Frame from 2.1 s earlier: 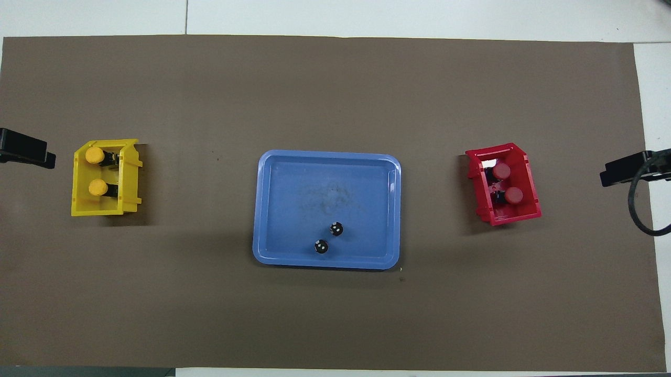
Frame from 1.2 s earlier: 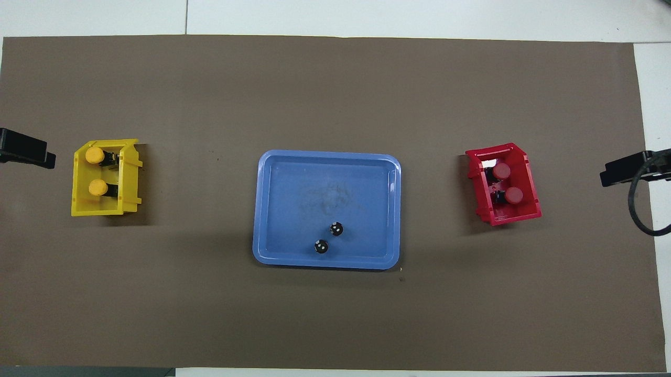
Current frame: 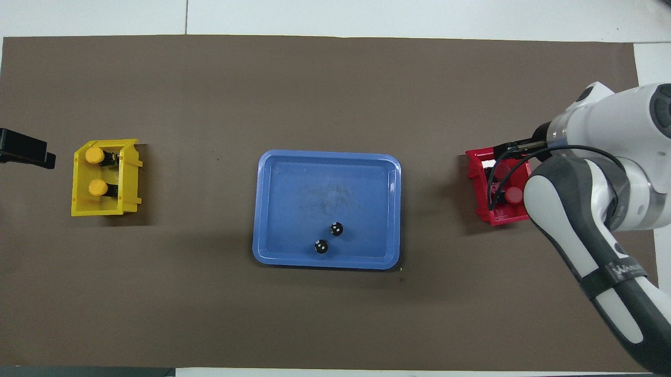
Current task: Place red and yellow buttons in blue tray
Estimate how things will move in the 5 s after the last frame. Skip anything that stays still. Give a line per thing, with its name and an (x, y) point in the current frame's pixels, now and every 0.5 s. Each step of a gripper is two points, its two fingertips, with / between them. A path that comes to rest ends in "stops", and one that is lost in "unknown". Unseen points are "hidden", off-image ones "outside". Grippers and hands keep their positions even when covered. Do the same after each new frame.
red button: (499, 172) (499, 172) hidden hidden hidden hidden (387, 163) hidden hidden (338, 194) (338, 194)
yellow button: (101, 157) (101, 157) (101, 157) (101, 157) (101, 157) (101, 157) (101, 157) (101, 157) (85, 149) (150, 155) (248, 172)
robot's left gripper: (46, 161)/outside (46, 162)/outside (51, 172)/outside (51, 176)/outside (51, 176)/outside (39, 150)/outside (92, 142)/(65, 145) (107, 152)/(81, 154) (97, 151)/(79, 152) (144, 138)/(123, 142) (283, 177)/(265, 180)
robot's right gripper: (532, 150)/(498, 154) (515, 159)/(487, 163) (513, 162)/(488, 167) (510, 166)/(486, 170) (509, 167)/(493, 171) (513, 146)/(494, 148) (388, 162)/(369, 159) (343, 191)/(326, 189) (356, 190)/(325, 185) (467, 153)/(421, 151) (542, 173)/(504, 179)

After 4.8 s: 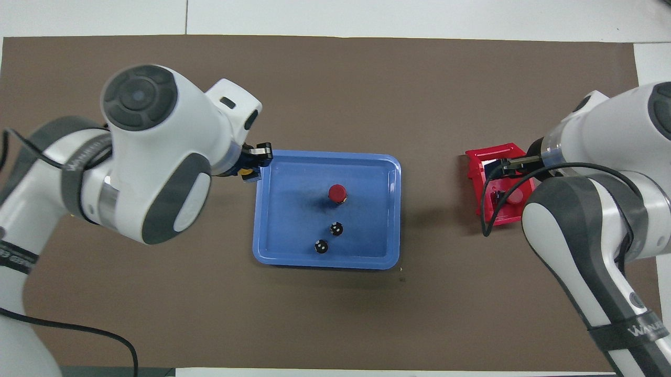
red button: (508, 196) (508, 196) (508, 196) (508, 196) (510, 192) (477, 174) hidden hidden hidden (381, 195) (381, 195)
yellow button: (248, 172) hidden hidden hidden (305, 186) stops
yellow button: hidden (103, 188) (103, 188) (103, 188) (103, 188) (103, 188) (103, 188) (83, 181) (84, 173) (232, 185) hidden
robot's left gripper: (253, 165)/(234, 168) (306, 182)/(289, 185) (315, 179)/(288, 185) (241, 152)/(199, 161) (106, 157)/(68, 163) (97, 180)/(68, 183) (110, 187)/(84, 190) (102, 185)/(85, 186) (133, 166)/(112, 169) (271, 185)/(254, 189) (290, 183)/(273, 187)
robot's right gripper: (535, 168)/(490, 173) (534, 176)/(505, 180) (527, 184)/(501, 188) (524, 192)/(499, 197) (525, 191)/(509, 195) (514, 164)/(495, 167) (412, 175)/(394, 174) (391, 194)/(373, 193) (395, 196)/(374, 195) (451, 169)/(407, 165) (575, 181)/(521, 175)

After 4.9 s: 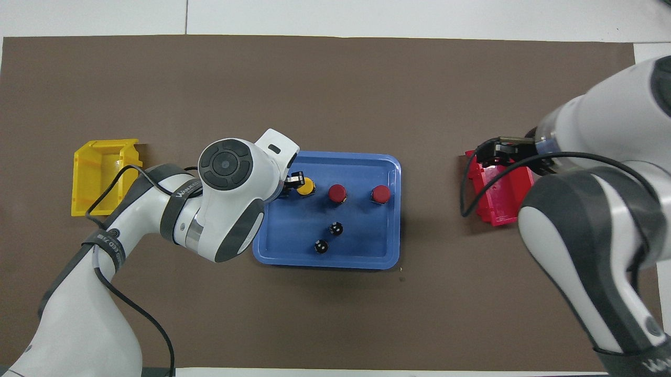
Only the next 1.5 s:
robot's left gripper: (288, 183)/(272, 186) (290, 170)/(253, 179) (212, 150)/(165, 158) (69, 166)/(12, 170)
robot's right gripper: (557, 174)/(505, 167) (598, 181)/(543, 178) (602, 166)/(548, 164) (608, 174)/(554, 173)

